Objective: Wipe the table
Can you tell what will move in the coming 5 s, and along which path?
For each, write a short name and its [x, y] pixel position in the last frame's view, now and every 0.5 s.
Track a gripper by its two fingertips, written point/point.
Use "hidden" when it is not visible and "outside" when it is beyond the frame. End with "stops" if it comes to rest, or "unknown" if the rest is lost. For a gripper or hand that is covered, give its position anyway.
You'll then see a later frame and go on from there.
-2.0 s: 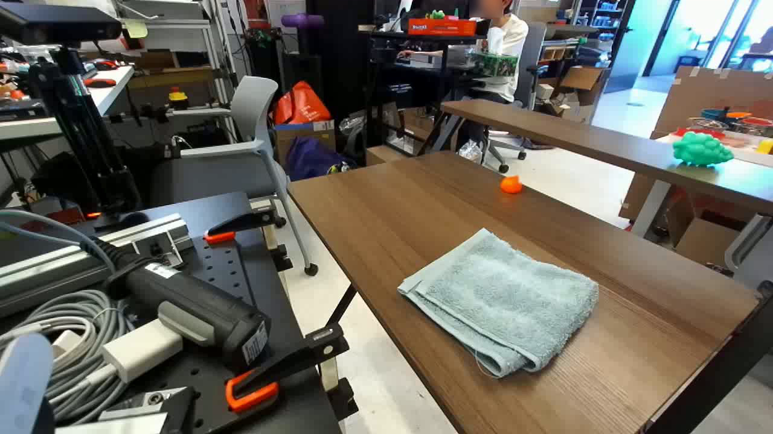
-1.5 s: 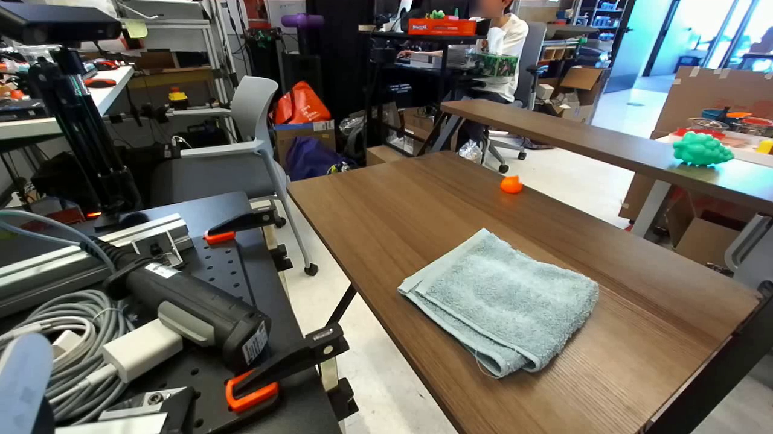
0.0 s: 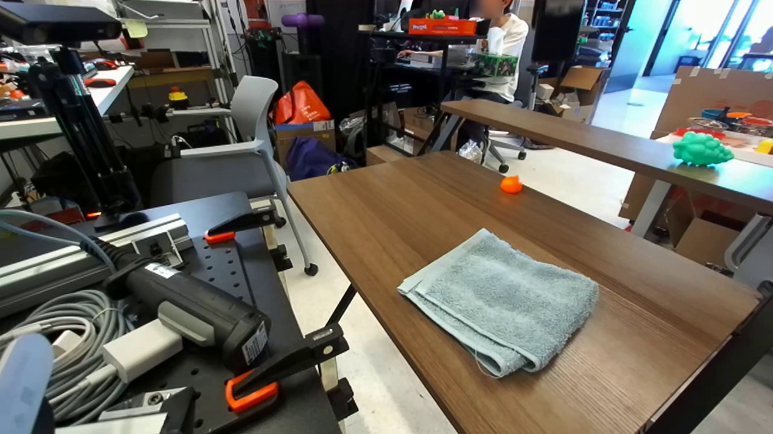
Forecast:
light blue folded towel: [501, 299] [501, 299] [501, 299] [501, 299] [503, 301] [501, 298] [492, 296] [503, 287] [590, 303] [592, 286] [562, 260]
gripper: [554, 63]/[548, 32] [480, 220]/[499, 177] [475, 226]/[496, 184] [483, 275]/[511, 237] [527, 319]/[560, 281] [521, 321]/[555, 287] [517, 320]/[549, 286] [510, 327]/[546, 299] [596, 351]/[655, 332] [608, 343]/[665, 326] [575, 298]/[617, 274]

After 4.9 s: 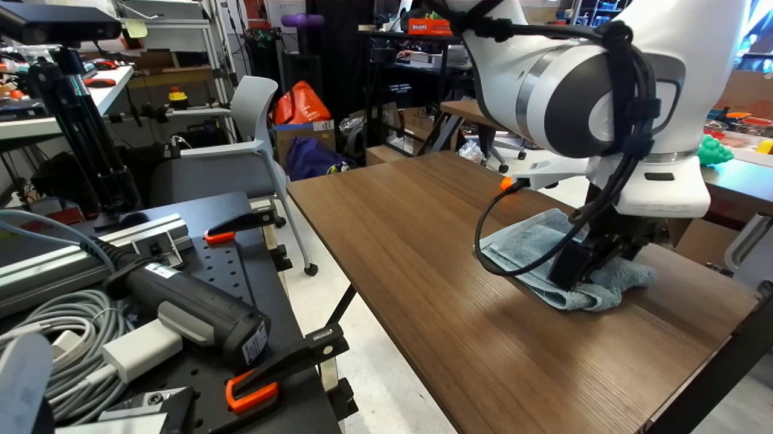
light blue folded towel: [563, 260] [560, 254] [557, 247] [551, 241] [512, 241] [509, 295] [531, 329] [563, 336] [524, 308] [461, 263] [457, 250]
gripper: [576, 302]/[616, 276] [608, 297]/[662, 279] [606, 298]/[659, 280] [562, 274]/[597, 248] [526, 267]/[549, 235] [538, 328]/[554, 280] [553, 375]/[586, 332] [591, 394]/[636, 357] [560, 349]/[579, 309] [483, 288]/[490, 253] [471, 245]/[487, 215]

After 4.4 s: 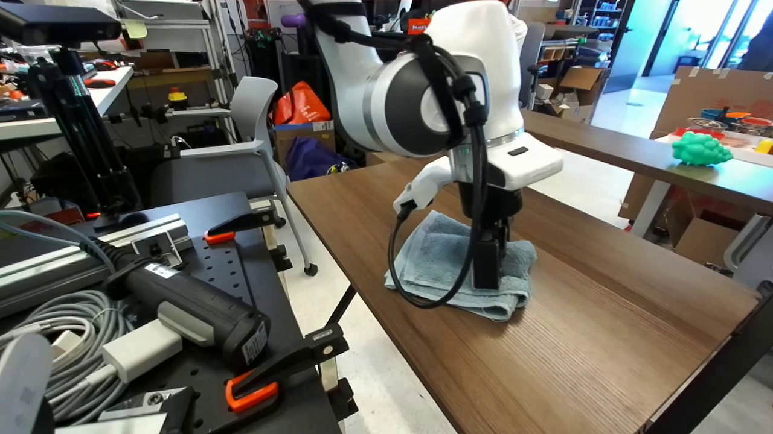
light blue folded towel: [461, 265] [458, 252] [454, 240] [448, 228] [416, 236] [385, 241] [361, 214] [365, 195] [406, 193] [434, 192] [439, 179]
gripper: [498, 298]/[505, 261] [461, 250]/[474, 219] [505, 250]/[524, 218] [475, 255]/[484, 221] [419, 247]/[423, 212] [416, 252]/[420, 218] [390, 242]/[394, 215] [378, 213]/[386, 190] [442, 218]/[456, 194] [449, 218]/[463, 193] [454, 195]/[471, 167]

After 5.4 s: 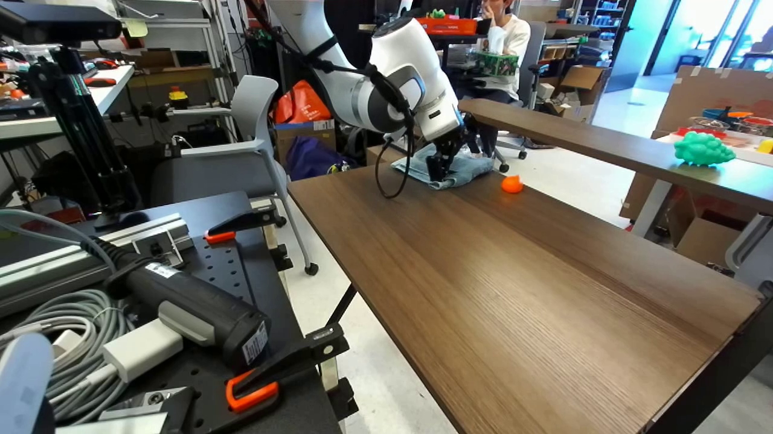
light blue folded towel: [443, 168] [447, 168] [436, 173] [431, 176] [431, 176] [431, 176] [429, 177] [427, 179] [421, 178] [403, 175] [379, 173]
gripper: [455, 181]/[474, 153] [459, 182]/[481, 155] [448, 186]/[465, 156] [432, 176]/[440, 141] [405, 177]/[412, 142] [446, 163]/[446, 133] [421, 195]/[427, 175] [419, 202]/[425, 187] [418, 202]/[425, 187] [403, 195]/[404, 181] [373, 193]/[369, 178]

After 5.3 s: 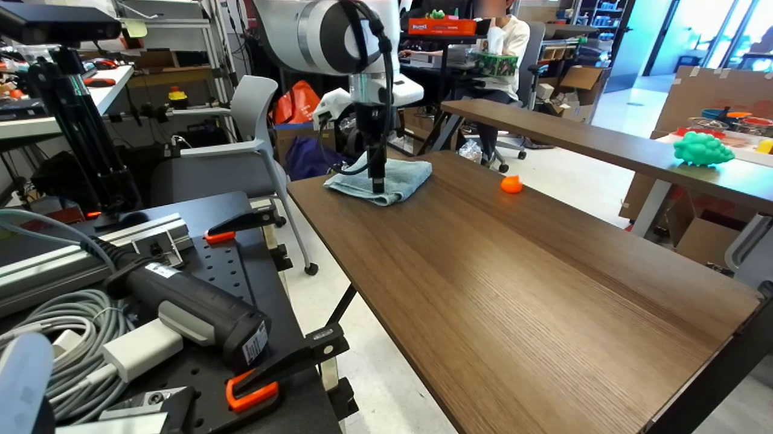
light blue folded towel: [379, 177] [378, 178] [381, 179] [384, 179] [391, 179] [403, 184] [440, 203] [432, 208] [416, 225] [423, 234] [468, 241]
gripper: [380, 191]/[379, 172] [412, 204]/[424, 181] [403, 180]/[417, 158] [386, 184]/[404, 168] [395, 198]/[414, 183] [401, 201]/[424, 188] [439, 222]/[472, 216] [434, 223]/[462, 216] [424, 235]/[443, 218] [421, 247]/[446, 232] [468, 261]/[505, 252]

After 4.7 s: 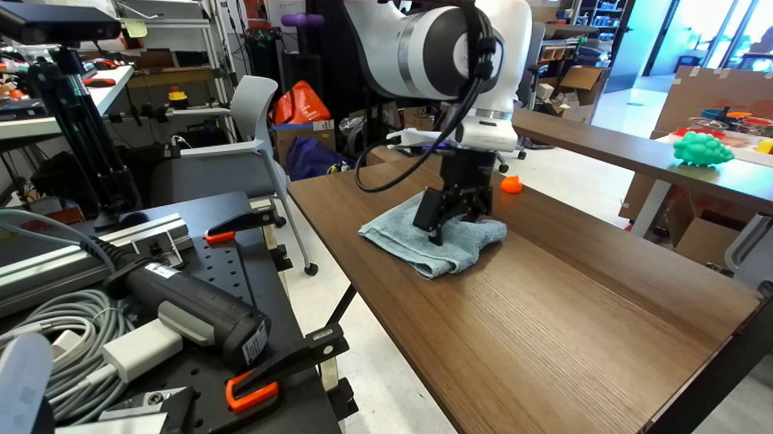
light blue folded towel: [431, 235] [501, 246] [545, 252] [560, 258] [613, 291] [640, 313] [631, 314] [559, 289] [517, 298] [528, 324] [556, 336]
gripper: [434, 254]/[464, 243] [501, 272]/[545, 265] [526, 277]/[579, 275] [533, 276]/[590, 276] [585, 317]/[663, 333] [606, 337]/[684, 346] [617, 335]/[676, 313] [549, 305]/[584, 276] [517, 309]/[541, 277] [522, 342]/[559, 316] [545, 357]/[603, 356]

